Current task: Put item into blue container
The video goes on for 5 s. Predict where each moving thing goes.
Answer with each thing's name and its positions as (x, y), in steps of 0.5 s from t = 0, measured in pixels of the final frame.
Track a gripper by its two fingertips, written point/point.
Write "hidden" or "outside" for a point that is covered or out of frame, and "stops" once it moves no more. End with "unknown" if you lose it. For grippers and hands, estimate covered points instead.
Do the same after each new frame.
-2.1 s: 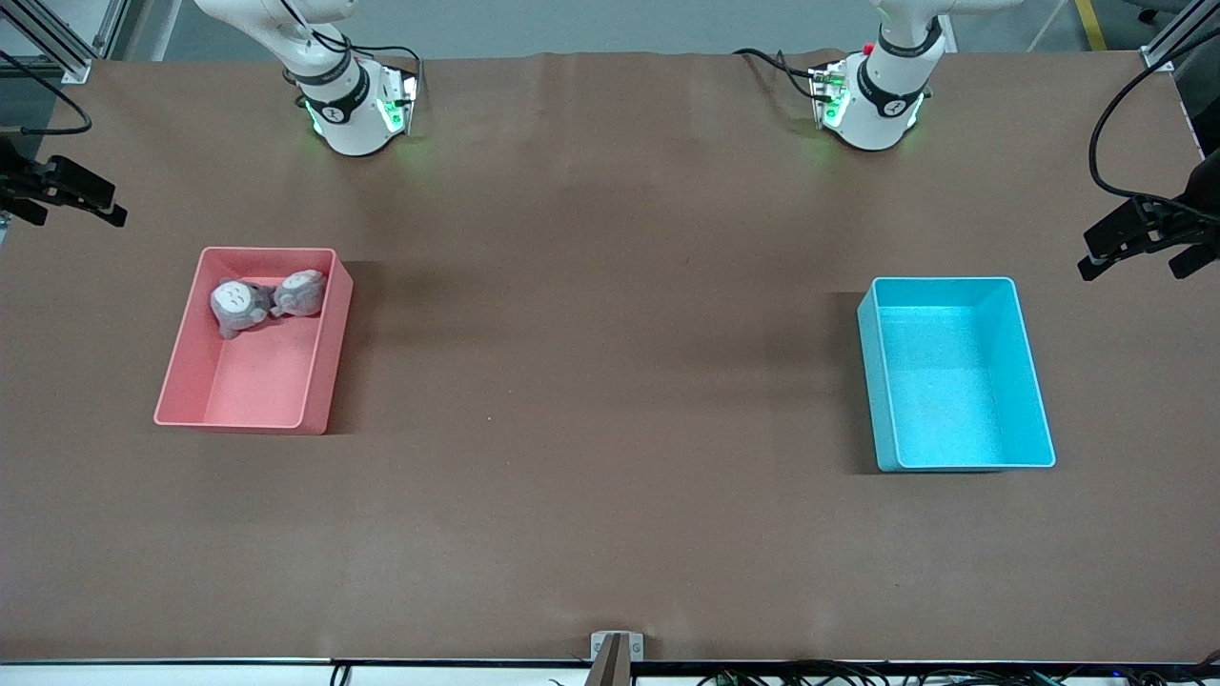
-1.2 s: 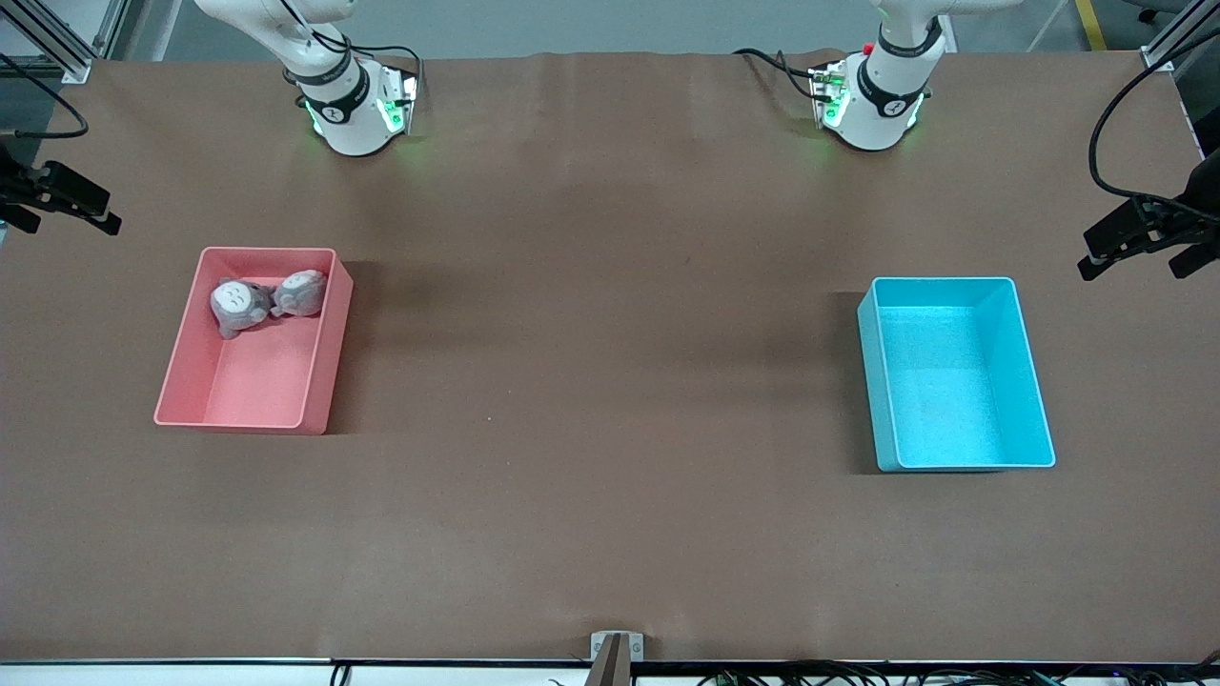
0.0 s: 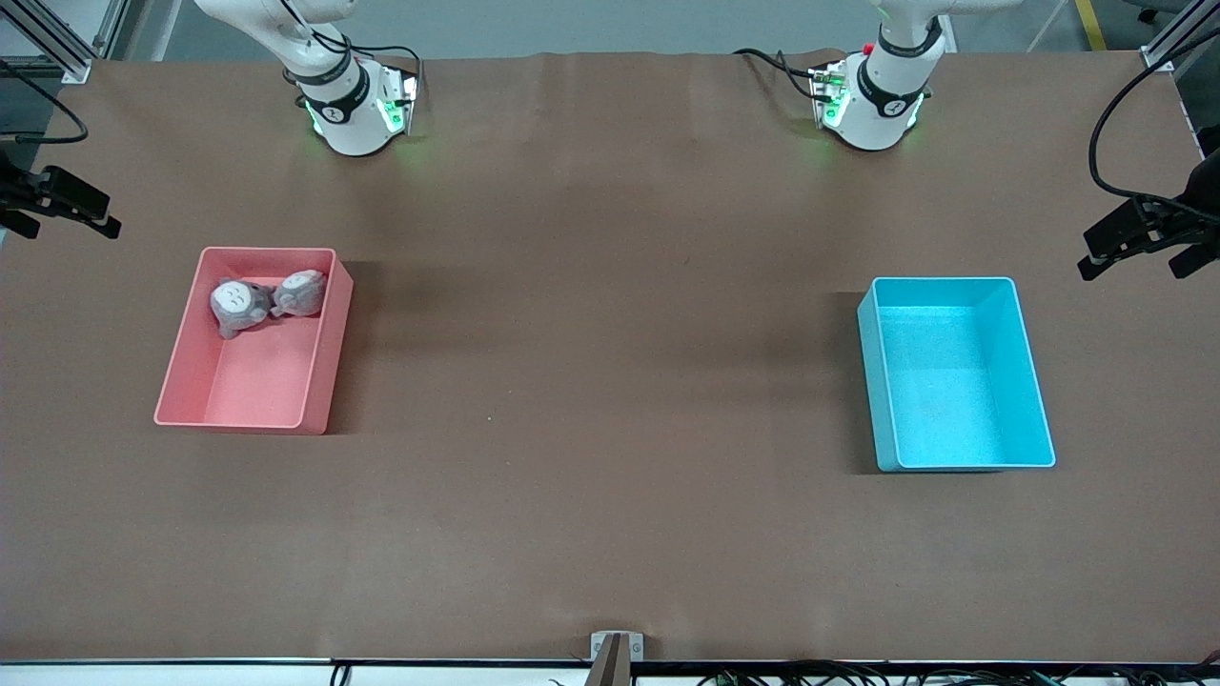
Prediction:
robot's right gripper: (41, 232)/(116, 232) (42, 232)/(117, 231) (44, 231)/(118, 229) (46, 229)/(120, 227) (46, 229)/(120, 227) (48, 227)/(122, 225) (45, 228)/(120, 226) (39, 228)/(117, 227) (42, 226)/(118, 225) (54, 270)/(126, 272) (126, 311)/(181, 317)

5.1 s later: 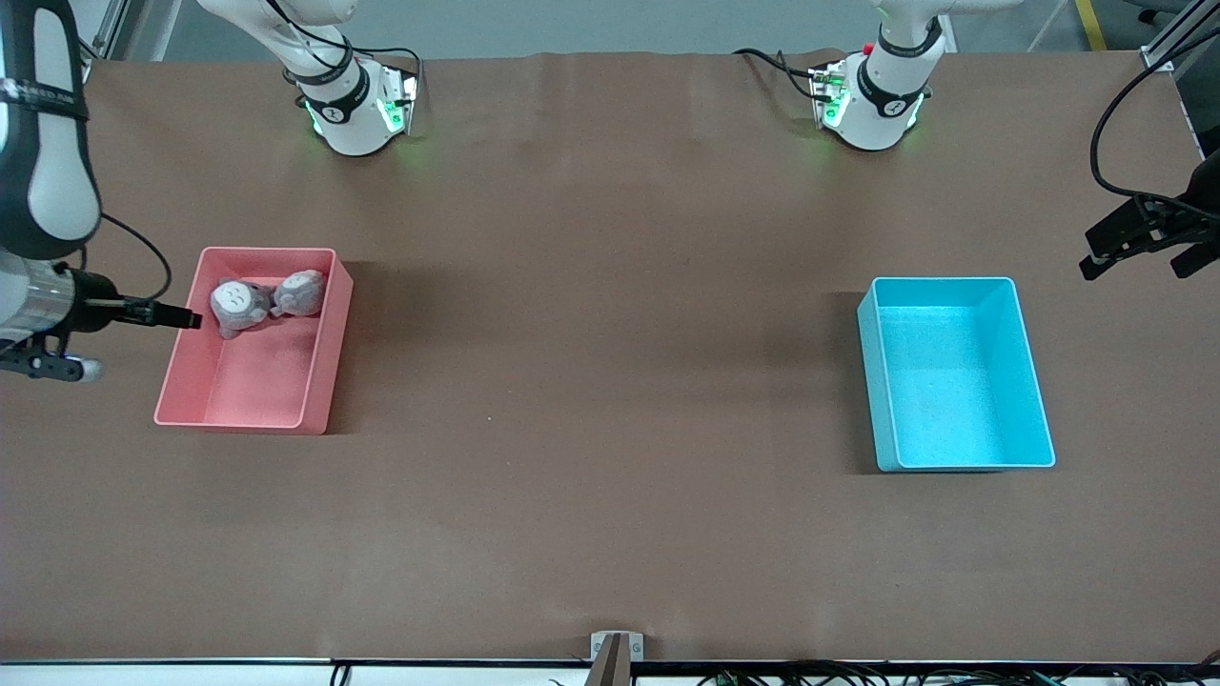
grey plush toy: (299, 293) (299, 293) (299, 293) (299, 293) (299, 293) (299, 293) (299, 293) (298, 293) (275, 296) (228, 302) (381, 314)
robot's right gripper: (144, 312)/(196, 321) (214, 305)/(259, 315) (249, 291)/(290, 304) (278, 285)/(318, 299) (280, 285)/(320, 299) (286, 284)/(325, 299) (291, 285)/(325, 297) (303, 289)/(318, 294) (298, 290)/(308, 294) (223, 296)/(235, 301) (381, 310)/(392, 319)

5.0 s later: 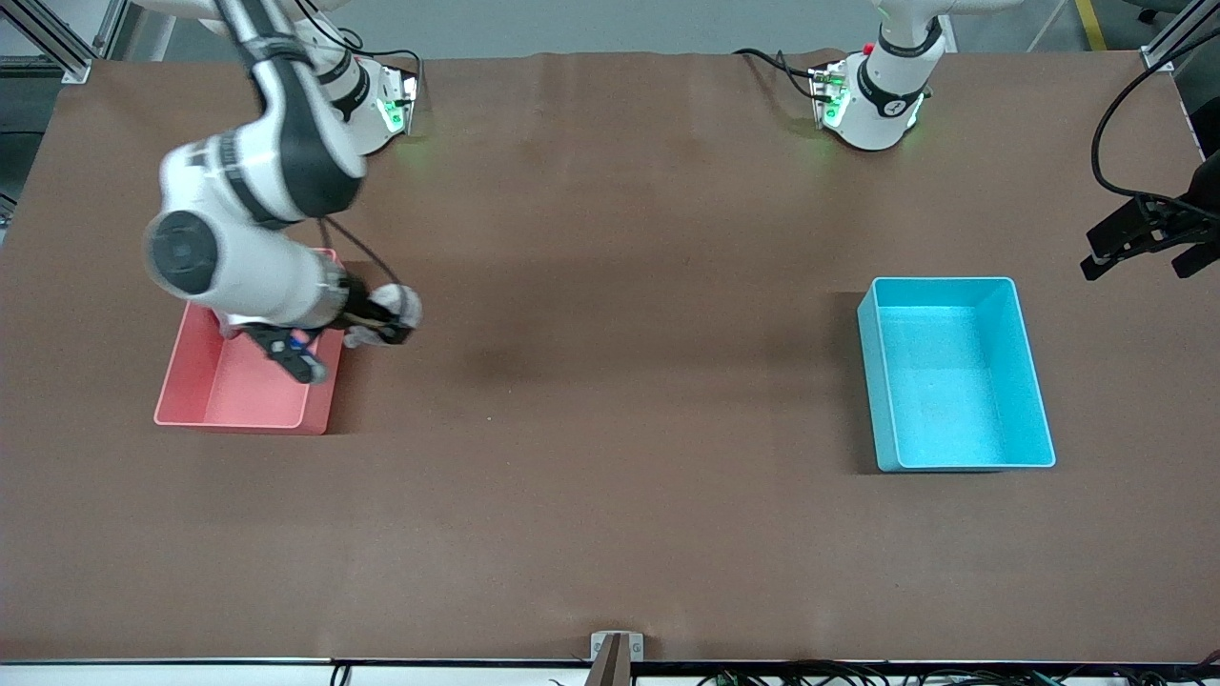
grey plush toy: (385, 314) (488, 344) (591, 374) (608, 386) (613, 396) stops
robot's left gripper: (1089, 273)/(1173, 271) (1093, 273)/(1177, 269) (1044, 270)/(1120, 270) (925, 293)/(992, 296) (816, 348)/(878, 346) (751, 381)/(808, 373) (651, 393)/(703, 382) (597, 395)/(646, 391) (585, 402)/(633, 400) (593, 412)/(631, 410) (599, 409)/(614, 409)
robot's right gripper: (387, 311)/(398, 321) (552, 349)/(560, 360) (604, 373)/(609, 383) (619, 377)/(624, 388) (595, 372)/(617, 413) (475, 372)/(519, 410) (325, 361)/(379, 391) (200, 326)/(254, 362) (198, 287)/(245, 322) (200, 290)/(252, 311) (211, 295)/(260, 314)

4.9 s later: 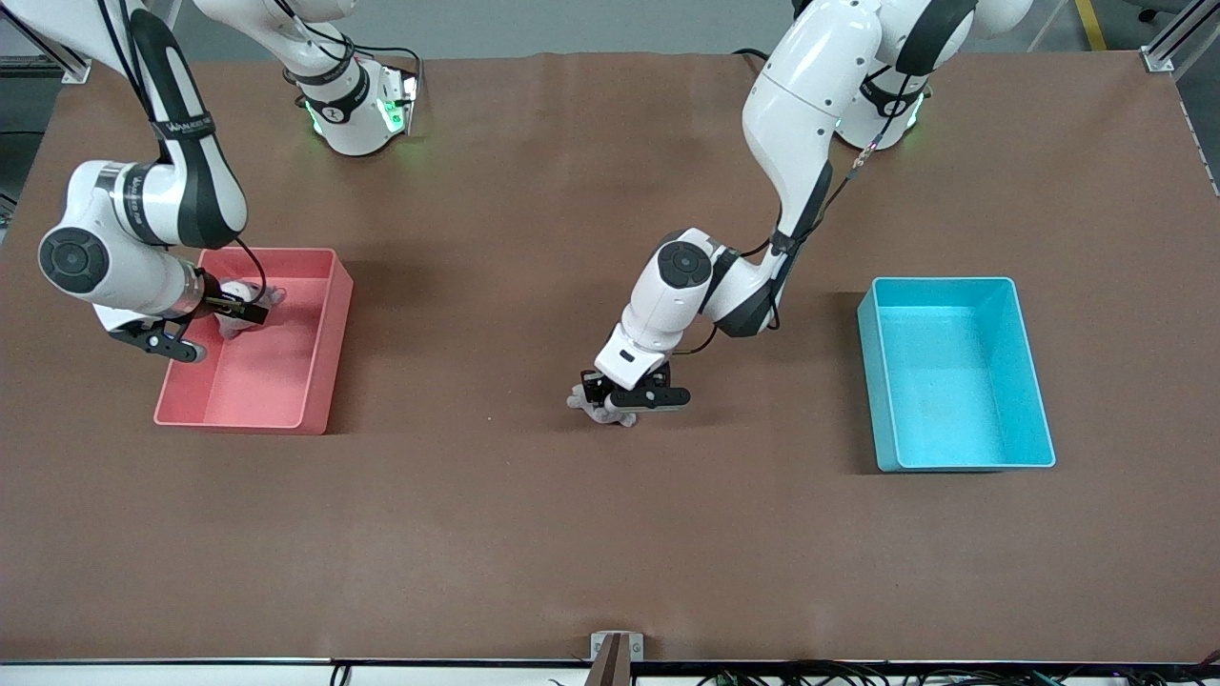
grey plush toy: (604, 402) (616, 400) (690, 373) (842, 349) (914, 356) (942, 362) stops
robot's left gripper: (595, 409)/(618, 408) (614, 410)/(624, 409) (694, 384)/(704, 381) (846, 357)/(856, 355) (945, 373)/(956, 372) (945, 380)/(955, 379) (943, 377)/(953, 376) (936, 378)/(960, 377) (932, 373)/(987, 371) (941, 341)/(1004, 342) (916, 307)/(983, 307)
robot's right gripper: (207, 296)/(258, 314) (218, 297)/(265, 315) (220, 297)/(266, 316) (202, 303)/(246, 332) (205, 303)/(244, 343) (214, 297)/(251, 338) (182, 302)/(231, 330) (199, 301)/(246, 323) (223, 298)/(265, 322) stops

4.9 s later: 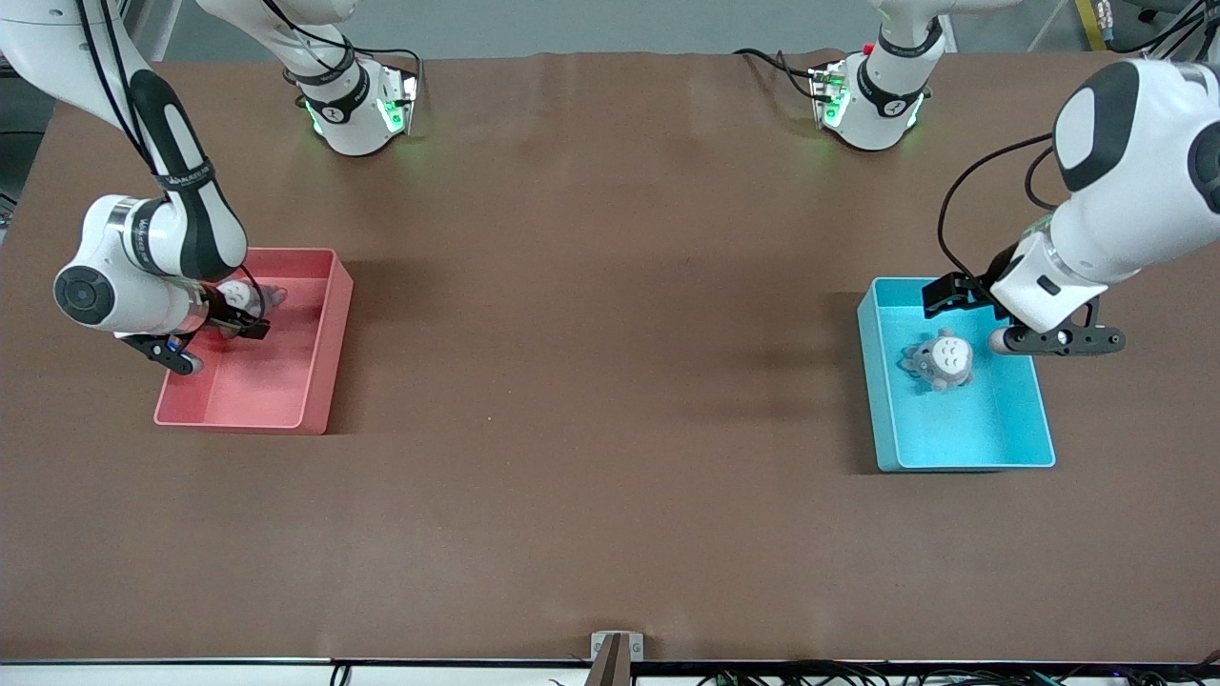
grey plush toy: (244, 305) (249, 305) (265, 305) (267, 305) (269, 305) (262, 305) (258, 312) (306, 333) (363, 353) (449, 372) (536, 391)
robot's left gripper: (929, 312)/(993, 313) (884, 302)/(952, 297) (883, 294)/(955, 292) (895, 294)/(968, 292) (900, 295)/(973, 292) stops
robot's right gripper: (222, 299)/(263, 324) (223, 299)/(265, 321) (245, 297)/(277, 317) (252, 298)/(276, 313) (259, 300)/(268, 306) (251, 298)/(261, 304) (216, 300)/(228, 306) (234, 317)/(245, 324) (351, 352)/(361, 360) (488, 375)/(496, 384) (562, 398)/(567, 407)

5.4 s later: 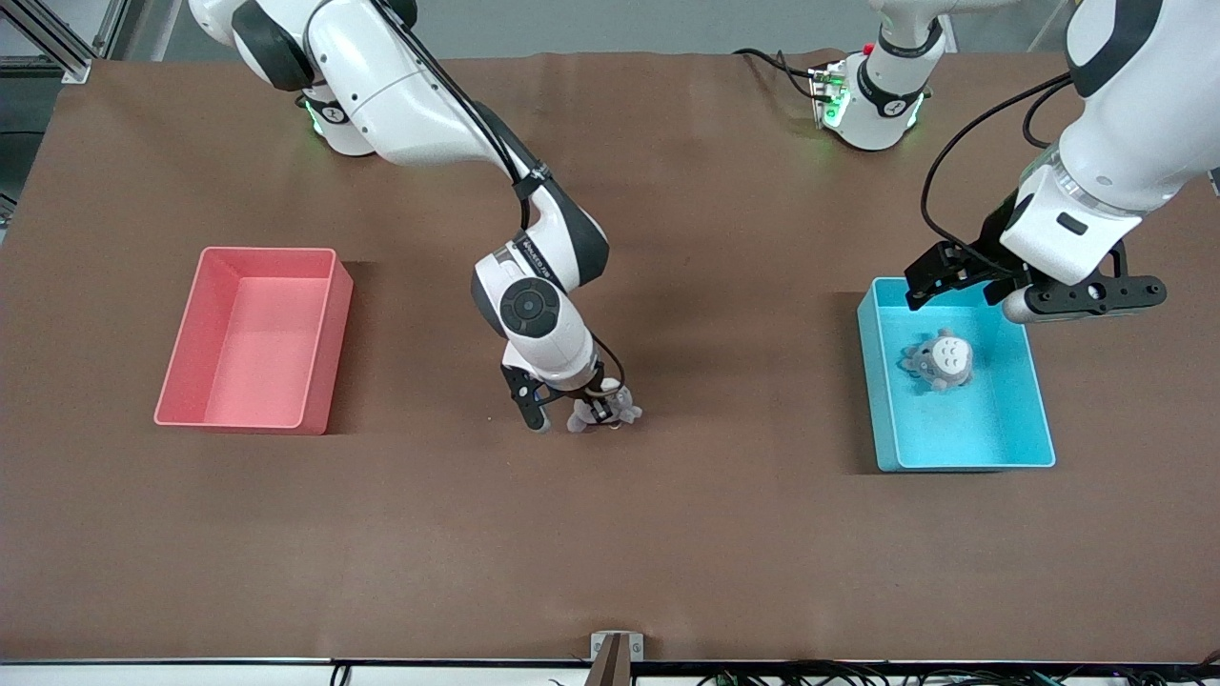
grey plush toy: (604, 406) (620, 403) (625, 403) (625, 405) (625, 407) (623, 410) (620, 413) (620, 414) (672, 402) (747, 385) (801, 373)
robot's left gripper: (912, 303)/(984, 298) (851, 318)/(918, 317) (739, 359)/(798, 350) (647, 389)/(698, 374) (602, 393)/(650, 383) (597, 399)/(644, 391) (597, 415)/(645, 405) (602, 418)/(644, 409) (612, 425)/(629, 421) (688, 412)/(705, 407) (845, 365)/(862, 365)
robot's right gripper: (597, 397)/(602, 405) (596, 381)/(620, 414) (458, 389)/(510, 411) (256, 402)/(320, 408) (104, 366)/(172, 372) (87, 357)/(154, 365) (91, 358)/(158, 366) (88, 342)/(155, 349) (83, 297)/(150, 303) (61, 275)/(131, 281) (37, 255)/(111, 261)

